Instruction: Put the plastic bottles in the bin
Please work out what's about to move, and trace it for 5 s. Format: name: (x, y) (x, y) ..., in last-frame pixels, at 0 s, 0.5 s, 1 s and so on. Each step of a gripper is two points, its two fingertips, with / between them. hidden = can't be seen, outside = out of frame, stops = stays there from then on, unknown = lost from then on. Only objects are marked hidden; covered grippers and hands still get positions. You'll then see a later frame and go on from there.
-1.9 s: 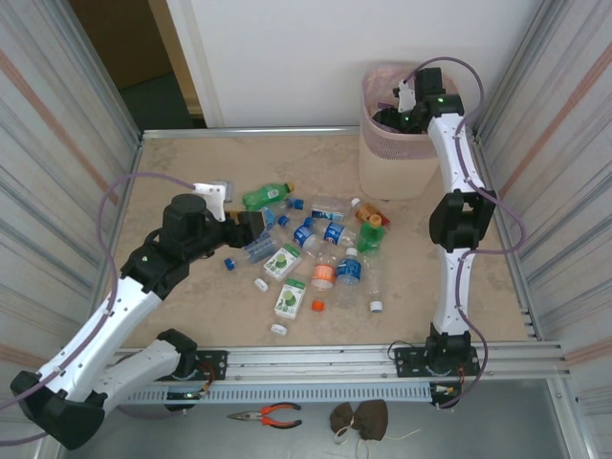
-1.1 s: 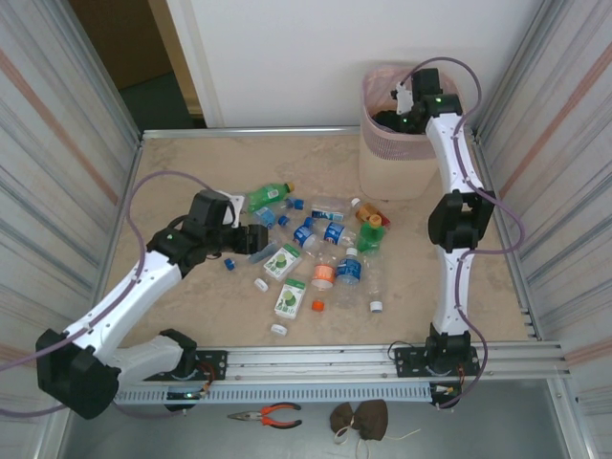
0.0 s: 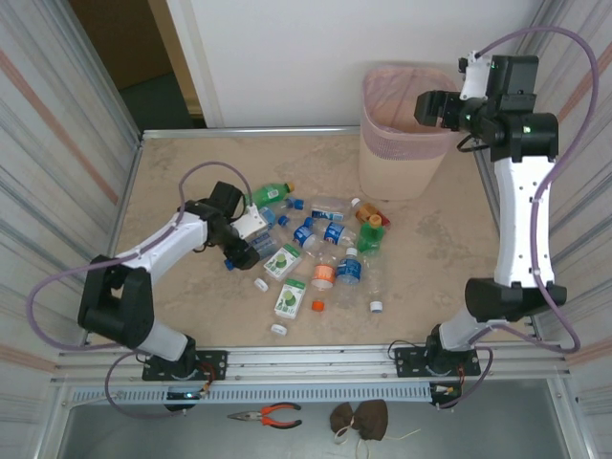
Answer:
clear bottle with blue cap: (254, 251) (256, 252) (258, 239) (260, 226) (278, 197) (303, 194) (316, 195) (317, 191) (345, 156) (415, 92) (419, 92)
robot's left gripper: (238, 240)/(253, 260) (243, 252)/(254, 269) (244, 255)/(253, 267) (248, 231)/(258, 244) (276, 208)/(284, 224) (306, 209)/(307, 229) (319, 212)/(318, 234) (317, 208)/(316, 237) (284, 201)/(296, 235) (273, 206)/(291, 233) (274, 207)/(292, 232)
robot's right gripper: (423, 105)/(456, 107) (426, 119)/(460, 121) (431, 117)/(464, 119) (423, 130)/(452, 133) (370, 159)/(391, 150) (327, 192)/(340, 167) (306, 207)/(311, 184) (305, 205)/(308, 187) (341, 143)/(354, 131) (412, 78)/(429, 79) (411, 76)/(428, 78)

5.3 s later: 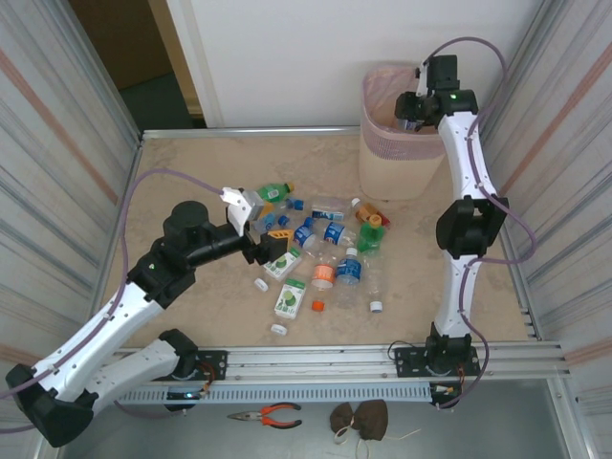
square bottle with green-white label: (279, 265) (279, 265) (279, 265) (279, 265) (279, 265) (280, 265) (281, 264) (284, 257) (288, 243) (303, 203) (306, 184)
robot's left gripper: (275, 209)/(293, 234) (275, 213)/(293, 237) (275, 219)/(294, 240) (273, 229)/(292, 249) (269, 243)/(288, 259) (262, 259)/(279, 274) (265, 266)/(281, 282) (270, 264)/(283, 278) (272, 248)/(287, 262) (296, 211)/(306, 229) (309, 194)/(311, 217)
robot's right gripper: (402, 109)/(417, 110) (390, 138)/(405, 140) (386, 134)/(408, 137) (395, 107)/(419, 110) (405, 87)/(433, 89) (406, 122)/(435, 123) (406, 147)/(434, 150) (408, 153)/(437, 156) (396, 159)/(422, 162) (346, 173)/(364, 162) (319, 200)/(326, 169)

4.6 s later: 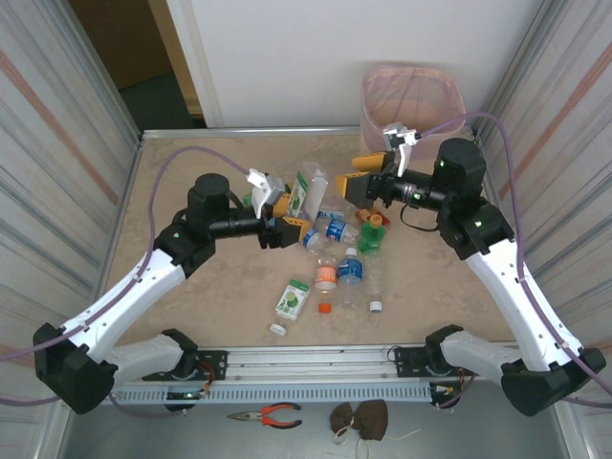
square bottle with green-white label: (306, 195) (306, 181) (302, 176) (307, 181) (309, 186) (321, 172) (387, 110) (417, 93) hidden hidden hidden
robot's left gripper: (300, 207)/(309, 226) (309, 193)/(310, 217) (310, 192)/(308, 218) (314, 196)/(312, 222) (315, 200)/(312, 226) (295, 192)/(301, 227) (276, 201)/(293, 225) (269, 209)/(288, 228) (269, 214)/(287, 232) (266, 221)/(285, 237) (270, 236)/(289, 250)
robot's right gripper: (338, 178)/(354, 163) (316, 203)/(323, 170) (311, 200)/(316, 168) (308, 196)/(319, 161) (306, 203)/(310, 176) (317, 181)/(325, 159) (386, 95)/(407, 91) (410, 78)/(433, 78) (410, 114)/(431, 113) (406, 130)/(431, 129) (408, 117)/(436, 115)

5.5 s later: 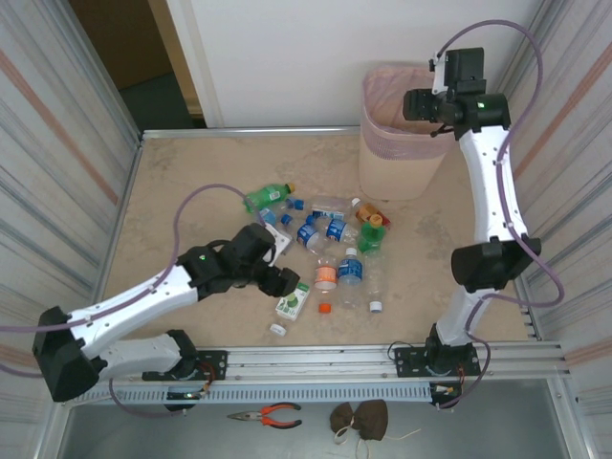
square bottle with green-white label: (291, 304) (291, 304) (291, 304) (291, 291) (291, 277) (294, 264) (299, 250) (305, 237) (323, 205) (351, 161) (378, 118)
robot's left gripper: (274, 266)/(295, 280) (276, 292)/(299, 310) (276, 301)/(301, 319) (280, 307)/(299, 319) (279, 292)/(298, 305) (290, 249)/(306, 264) (313, 239)/(318, 264) (313, 237)/(311, 268) (313, 234)/(311, 269) (296, 219)/(304, 258) (287, 221)/(299, 257)
robot's right gripper: (413, 105)/(444, 103) (420, 119)/(453, 120) (418, 127)/(451, 129) (420, 135)/(452, 137) (398, 155)/(429, 155) (356, 195)/(379, 184) (329, 227)/(341, 197) (316, 263)/(315, 220) (306, 255)/(307, 225) (309, 237)/(316, 210) (369, 117)/(388, 117)

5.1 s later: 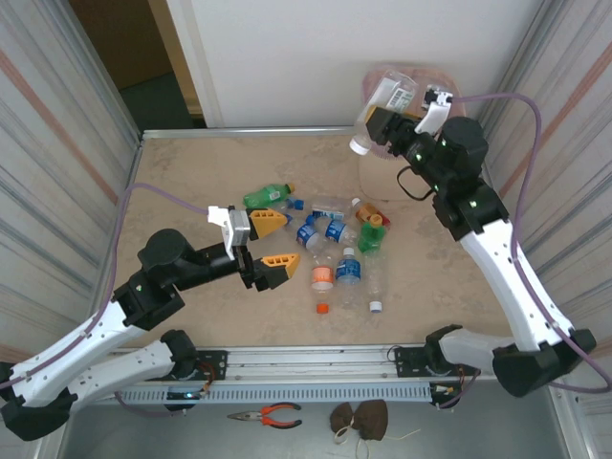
square bottle with green-white label: (383, 109) (409, 89) (412, 95) (406, 99) hidden hidden hidden hidden hidden hidden hidden
clear bottle with light blue label: (270, 216) (270, 216) (270, 216) (270, 216) (270, 216) (270, 216) (270, 216) (270, 215) (271, 212) (272, 209) (281, 191)
robot's left gripper: (287, 221)/(299, 256) (287, 223)/(300, 257) (289, 223)/(304, 253) (277, 220)/(295, 245) (274, 223)/(293, 245) (263, 219)/(286, 234) (248, 216)/(272, 226) (250, 212)/(272, 224) (253, 221)/(271, 231) (256, 221)/(269, 229) (258, 207)/(270, 215)
robot's right gripper: (374, 109)/(393, 113) (417, 76)/(426, 95) (412, 82)/(414, 104) (404, 96)/(403, 118) (403, 101)/(401, 130) (413, 73)/(412, 106) (412, 97)/(418, 129) (434, 115)/(440, 147) (437, 124)/(442, 156) stops

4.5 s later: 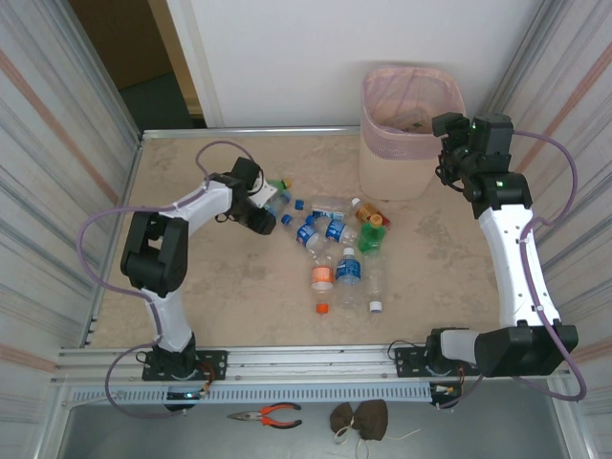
clear bottle with light blue label: (272, 209) (281, 191) (291, 173) (303, 173) (305, 175) (320, 163) (357, 134) (394, 106) (409, 98) (399, 113) (402, 121)
robot's left gripper: (256, 221)/(269, 229) (258, 207)/(270, 214) (277, 187)/(286, 196) (292, 189)/(299, 201) (294, 189)/(300, 202) (294, 189)/(300, 202) (285, 183)/(297, 203) (280, 187)/(294, 207) (276, 190)/(290, 211) (274, 197)/(289, 216) (274, 198)/(289, 218)
robot's right gripper: (438, 125)/(443, 157) (438, 121)/(443, 152) (389, 117)/(401, 140) (337, 126)/(349, 140) (329, 131)/(338, 141) (325, 136)/(332, 143) (356, 122)/(362, 129) (429, 74)/(432, 83) (441, 76)/(445, 85) (419, 91)/(424, 100) (418, 95)/(428, 109)

